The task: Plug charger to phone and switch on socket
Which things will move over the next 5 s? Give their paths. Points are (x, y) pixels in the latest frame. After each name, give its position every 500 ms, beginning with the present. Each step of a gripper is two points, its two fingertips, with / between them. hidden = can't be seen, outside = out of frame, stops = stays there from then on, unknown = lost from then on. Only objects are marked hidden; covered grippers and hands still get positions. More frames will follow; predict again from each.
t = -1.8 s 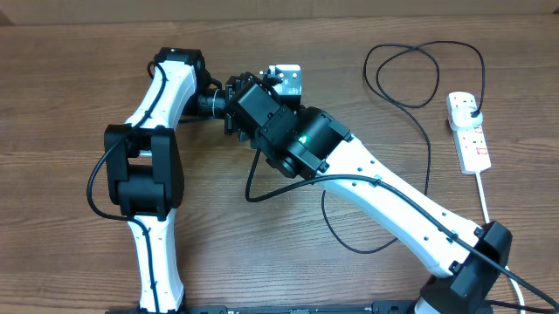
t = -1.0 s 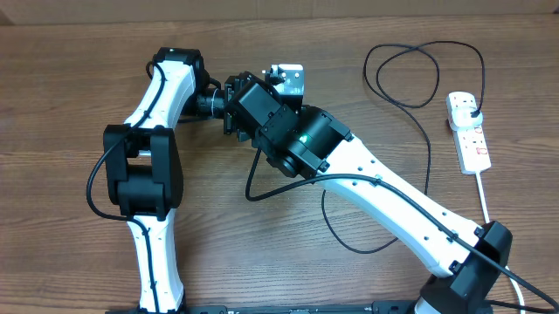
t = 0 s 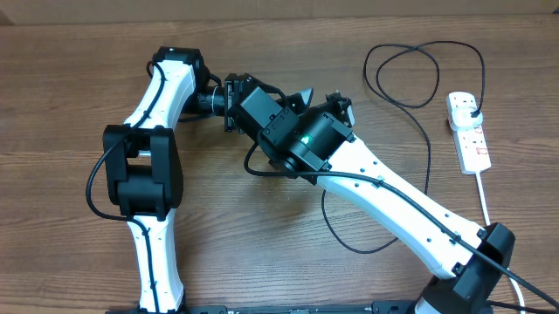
blue-screen Galaxy phone: hidden hidden hidden hidden hidden (277, 113) (271, 113) (257, 110) (242, 105) stops
robot's left gripper: (278, 119)/(279, 91) (278, 115)/(279, 95) (278, 110)/(279, 100) (278, 107)/(278, 103) (278, 106)/(278, 105) (278, 105)/(278, 104) (275, 112)/(275, 111) (242, 100)/(242, 100) stops
robot's right gripper: (295, 117)/(295, 117) (287, 120)/(287, 120) (282, 117)/(282, 117) (282, 115)/(282, 115) (275, 96)/(285, 136) (308, 69)/(341, 109) (364, 109)/(406, 134) (345, 137)/(382, 156) (338, 135)/(369, 148) (348, 136)/(366, 144) (345, 139)/(360, 144)

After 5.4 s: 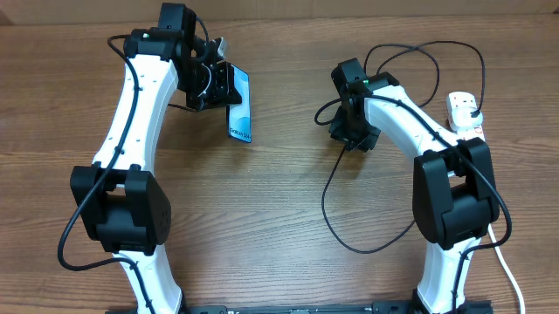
blue-screen Galaxy phone: (239, 103) (239, 103) (239, 104) (239, 104) (239, 104) (247, 95) (259, 79) (271, 64) (274, 59) (274, 56) (243, 77)
black charging cable: (404, 131) (404, 131) (404, 131) (404, 131) (404, 131) (403, 129) (402, 126) (401, 124) (398, 125) (393, 127) (392, 127)
robot's left gripper: (240, 99)/(240, 99) (240, 100)/(240, 100) (240, 100)/(240, 100) (240, 100)/(240, 100) (240, 100)/(240, 100) (240, 100)/(240, 100) (250, 93)/(251, 93) (272, 65)/(273, 65) (280, 45)/(280, 45) (281, 47)/(282, 47) (239, 73)/(239, 73)
robot's right gripper: (343, 139)/(357, 145) (343, 141)/(356, 146) (344, 145)/(354, 149) (346, 145)/(352, 147) (347, 146)/(350, 147) (348, 146)/(349, 146) (343, 143)/(343, 143) (333, 115)/(333, 115) (299, 129)/(299, 129) (300, 129)/(300, 129) (299, 132)/(326, 134)

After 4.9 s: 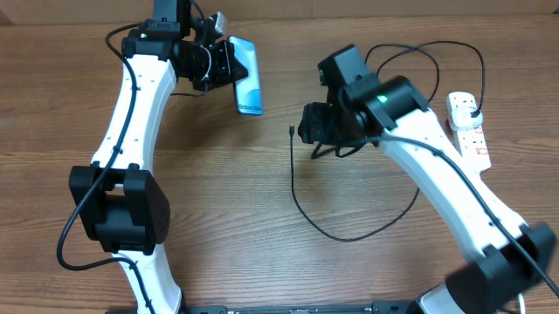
blue-screen Galaxy phone: (246, 76) (230, 82) (229, 84) (229, 85) (229, 85) (229, 86) (238, 70) (249, 27) (240, 8) (242, 20) (213, 61)
black charging cable: (392, 127) (392, 127) (392, 127) (392, 127) (392, 127) (392, 127) (392, 123) (387, 111) (379, 112) (376, 115) (376, 116)
robot's left gripper: (245, 72)/(245, 72) (229, 78)/(229, 78) (228, 80)/(228, 80) (227, 81)/(227, 81) (227, 82)/(227, 82) (227, 82)/(227, 82) (244, 70)/(245, 70) (245, 14)/(245, 14) (242, 6)/(242, 6) (243, 13)/(243, 13) (212, 61)/(212, 61)
robot's right gripper: (302, 133)/(329, 135) (297, 124)/(312, 124) (285, 137)/(299, 136) (288, 137)/(300, 136) (290, 138)/(294, 137) (293, 136)/(296, 136) (292, 130)/(292, 130) (286, 89)/(286, 89) (258, 98)/(258, 98) (271, 101)/(281, 99) (257, 135)/(292, 130)

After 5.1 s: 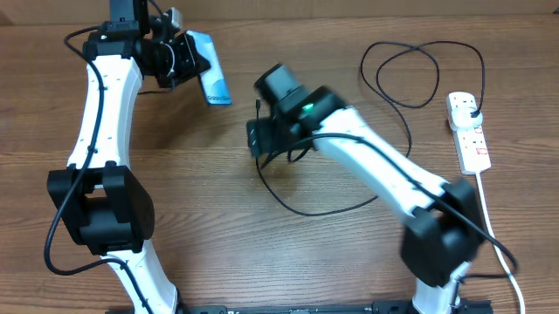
blue-screen Galaxy phone: (209, 68) (193, 75) stops
black charging cable: (376, 116) (376, 116) (376, 116) (380, 118) (394, 130) (399, 135) stops
robot's left gripper: (207, 64)/(207, 64) (188, 71)/(188, 71) stops
robot's right gripper: (253, 146)/(287, 141) (255, 174)/(276, 168) (259, 177)/(269, 174) (275, 185)/(275, 185) (309, 215)/(309, 215) (327, 227)/(348, 223) (310, 204)/(354, 201) (324, 137)/(348, 142) (322, 148)/(335, 151) (321, 153)/(329, 154) (321, 153)/(326, 154)

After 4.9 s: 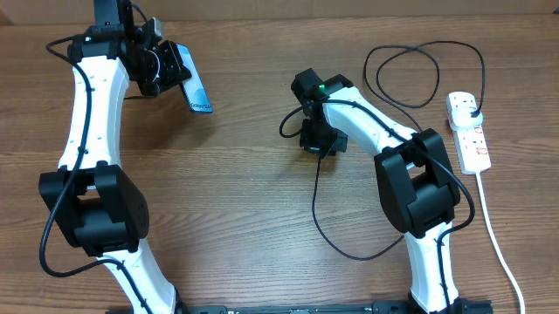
blue-screen Galaxy phone: (193, 78) (193, 78) (193, 78) (199, 72) (213, 57) (227, 43) (232, 43) (244, 49) (252, 52) stops
black charging cable: (399, 134) (399, 134) (399, 134) (397, 132) (392, 128) (387, 123) (381, 123) stops
robot's left gripper: (189, 73)/(189, 72) (189, 73)/(189, 72) (189, 73)/(189, 72) (189, 73)/(189, 72) (209, 66)/(209, 66) (230, 43)/(230, 43) (231, 43)/(231, 43) (250, 50)/(250, 50) (254, 51)/(255, 51) stops
robot's right gripper: (321, 153)/(326, 153) (321, 155)/(326, 156) (319, 154)/(327, 155) (320, 153)/(323, 153) (307, 149)/(307, 149) (274, 127)/(274, 127) (254, 133)/(254, 133) (260, 124)/(260, 124) (259, 119)/(259, 119) stops

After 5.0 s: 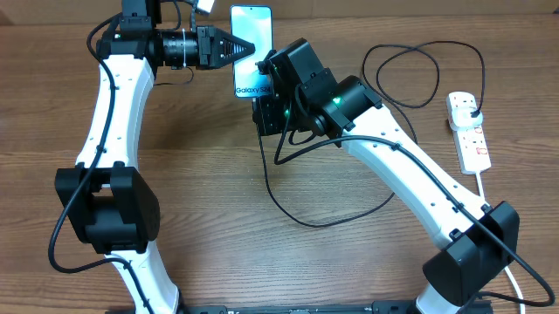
blue-screen Galaxy phone: (252, 51) (252, 49) (253, 49) (253, 48) (250, 54) (247, 63) (244, 71) (260, 111) (263, 134) (261, 137) (260, 138)
black charging cable: (380, 119) (380, 119) (380, 119) (379, 118) (378, 119) (376, 121) (375, 123) (378, 133) stops
robot's left gripper: (255, 50)/(255, 50) (255, 47)/(255, 47) (256, 48)/(256, 48) (256, 48)/(256, 48) (255, 47)/(255, 47) (254, 46)/(254, 46) (247, 59)/(247, 59) (264, 112)/(264, 112) (264, 128)/(265, 128) (248, 133)/(261, 129) (227, 133)/(261, 127)
robot's right gripper: (258, 118)/(258, 118) (260, 118)/(260, 118) (260, 118)/(260, 118) (259, 116)/(259, 116) (259, 113)/(259, 113) (257, 110)/(257, 110) (245, 118)/(286, 113) (309, 119)/(352, 129) (325, 116)/(367, 129) (330, 115)/(373, 128) (359, 108)/(402, 125)

